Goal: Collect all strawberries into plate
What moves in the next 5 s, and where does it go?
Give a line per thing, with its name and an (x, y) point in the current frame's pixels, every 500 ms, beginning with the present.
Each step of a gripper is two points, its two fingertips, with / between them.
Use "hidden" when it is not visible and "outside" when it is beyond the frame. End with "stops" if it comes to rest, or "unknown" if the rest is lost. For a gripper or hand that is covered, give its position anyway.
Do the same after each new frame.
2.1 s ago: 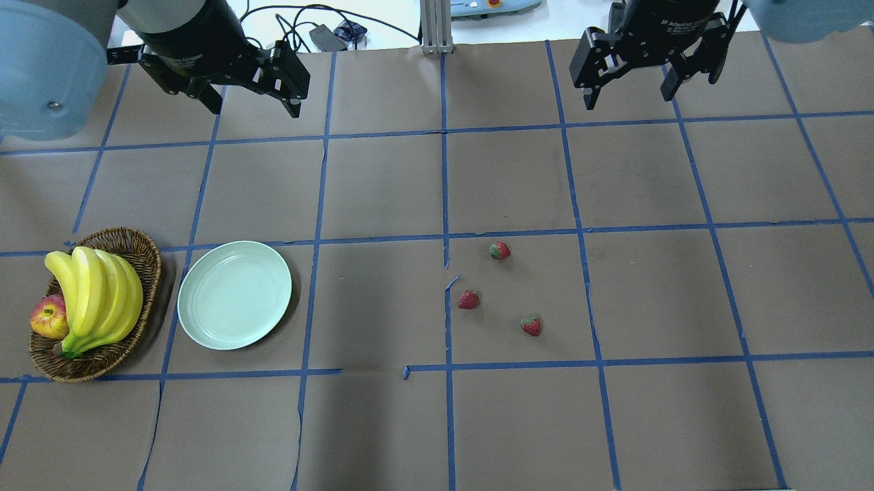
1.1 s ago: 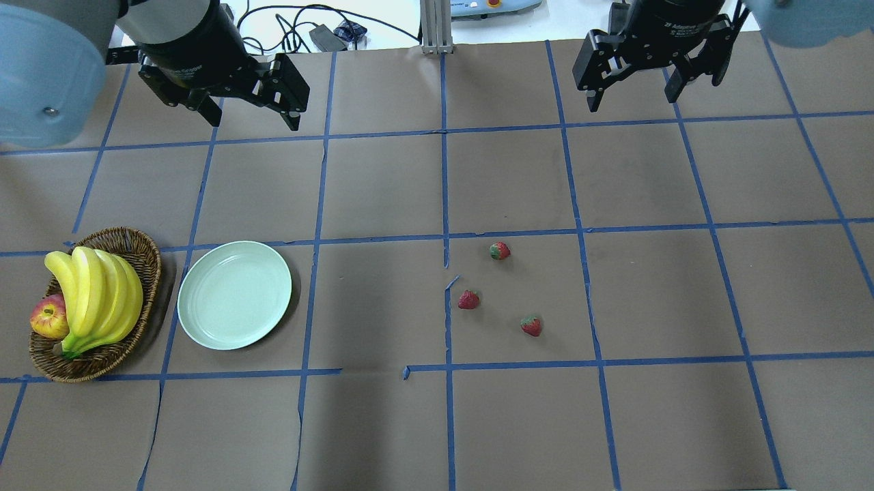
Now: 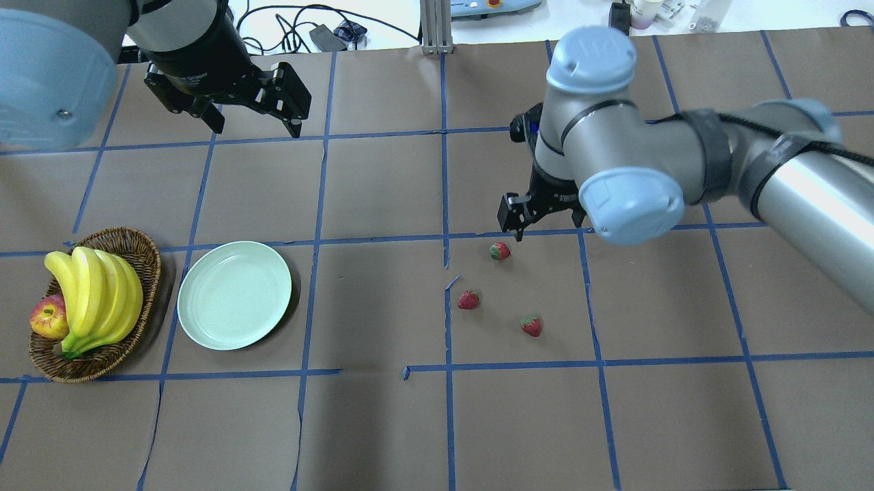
red strawberry: (531, 325) (531, 325) (531, 325) (531, 325) (501, 291) (408, 286) (394, 281) stops
robot's right gripper: (522, 230)/(577, 218) (519, 326)/(568, 315) (509, 328)/(554, 319) (521, 326)/(539, 322) (493, 289)/(511, 288) (406, 284)/(423, 284) (377, 289)/(412, 291) (422, 258)/(472, 258) (468, 246)/(516, 245) (476, 253)/(520, 252) (489, 256)/(509, 256)

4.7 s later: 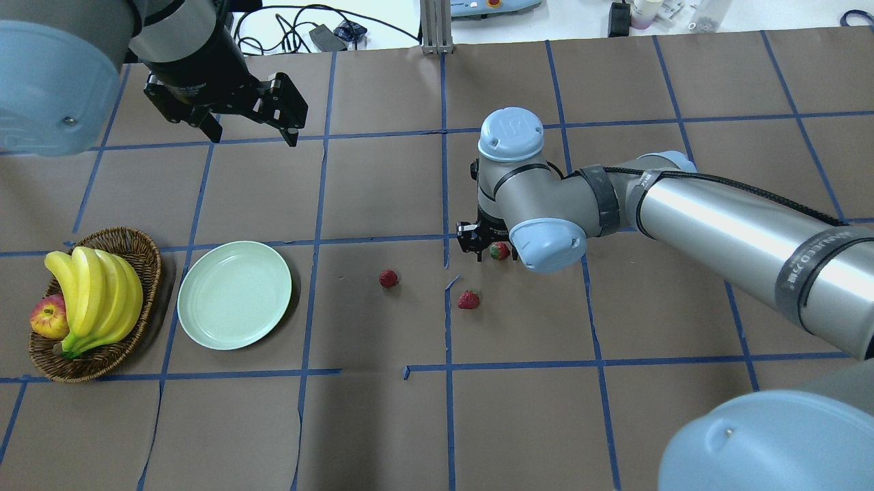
red strawberry: (500, 251) (470, 244) (440, 236) (422, 252) (415, 269) (419, 274) (419, 274) (419, 274) hidden hidden hidden
red strawberry: (468, 299) (468, 299) (468, 299) (468, 299) (468, 299) (468, 299) (468, 299) (466, 300) (444, 300) (415, 301) (393, 305)
robot's right gripper: (479, 255)/(518, 254) (488, 254)/(506, 253) (440, 240)/(458, 241) (404, 253)/(422, 253) (406, 279)/(453, 278) (439, 310)/(491, 307) (443, 310)/(492, 308) (448, 308)/(486, 306) (461, 300)/(480, 299) (411, 288)/(430, 289) (387, 308)/(409, 310)

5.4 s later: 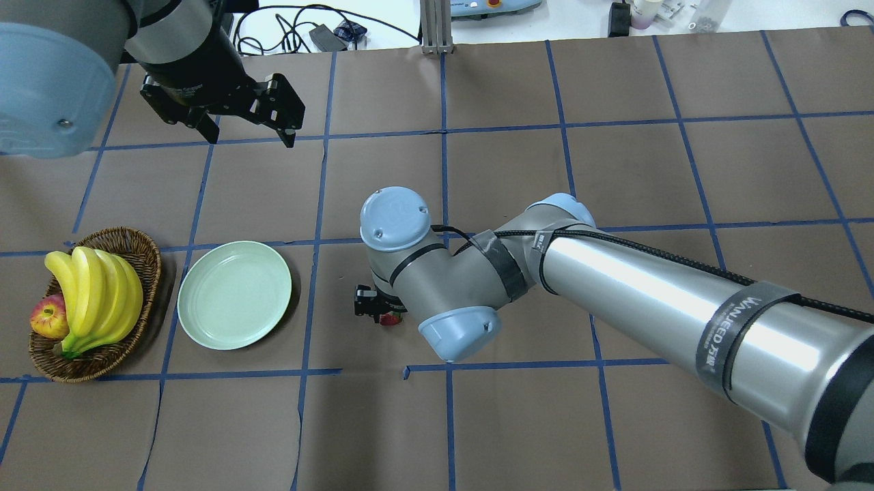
red strawberry: hidden (389, 278) (389, 278) (389, 278) (389, 278) (389, 278) (389, 278) (389, 278) (388, 279) (374, 275) (328, 265)
robot's left gripper: (219, 138)/(290, 141) (219, 139)/(290, 141) (220, 139)/(290, 142) (220, 140)/(290, 142) (224, 141)/(294, 143) (280, 195)/(343, 194) (343, 256)/(396, 253) (358, 269)/(404, 265) (367, 281)/(407, 278) (378, 282)/(394, 281) (323, 268)/(340, 270)
robot's right gripper: (384, 315)/(431, 315) (443, 260)/(496, 257) (538, 188)/(593, 180) (581, 125)/(651, 114) (594, 113)/(671, 101) (596, 117)/(672, 105) (595, 123)/(671, 112) (594, 129)/(668, 118) stops

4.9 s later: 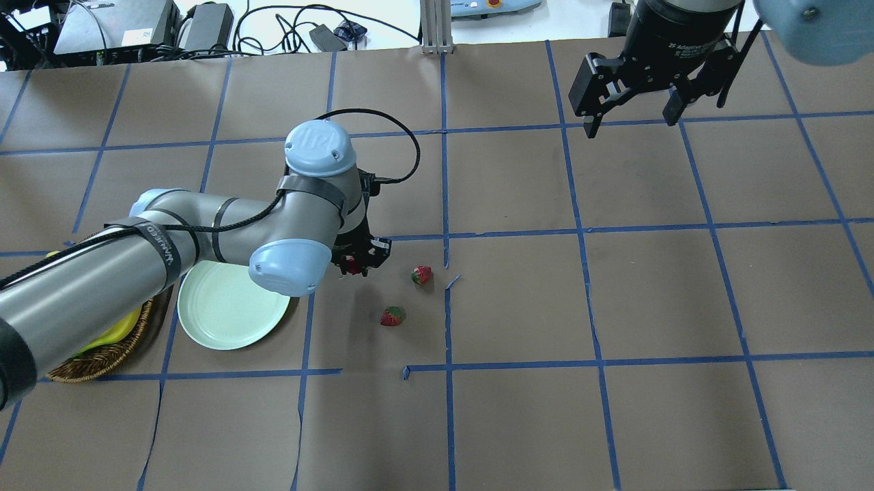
red strawberry: (352, 265) (271, 278) (246, 296) stops
red strawberry: (392, 316) (392, 316) (392, 316) (392, 316) (392, 316) (392, 316) (389, 312) (368, 285) (283, 277) (267, 300) (249, 322)
robot's left gripper: (345, 270)/(362, 271) (257, 278)/(275, 282) (236, 302)/(263, 307) (283, 269)/(334, 271) (360, 287)/(408, 284) (373, 316)/(414, 314) (376, 317)/(403, 317) (359, 284)/(377, 285) (275, 276)/(293, 278) (254, 285)/(285, 287) (321, 253)/(370, 248)

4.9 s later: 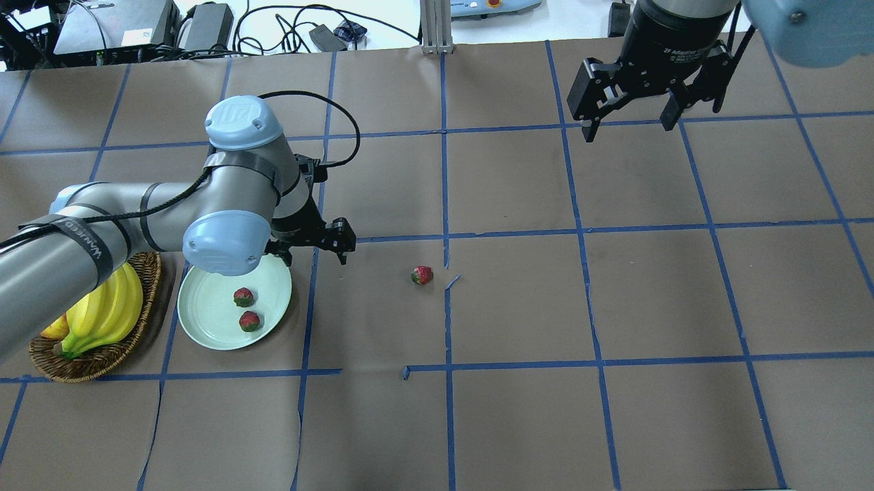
red strawberry: (422, 276) (422, 276) (422, 276) (413, 275) (373, 272) (296, 272) (267, 297) (265, 314) stops
robot's left gripper: (292, 263)/(342, 260) (381, 241)/(428, 232) (402, 262)/(444, 254) (414, 272)/(431, 270) (378, 266)/(392, 266) (288, 261)/(302, 262) (268, 283)/(277, 284) (247, 253)/(292, 258) (246, 153)/(304, 155) (239, 122)/(307, 122) (234, 135)/(303, 136)
robot's right gripper: (590, 136)/(662, 126) (589, 136)/(662, 126) (590, 136)/(662, 126) (589, 137)/(661, 127) (589, 137)/(661, 127) (589, 137)/(660, 128) (588, 137)/(660, 127) (589, 137)/(661, 127) (589, 137)/(661, 127) (588, 133)/(660, 123) (586, 108)/(658, 99)

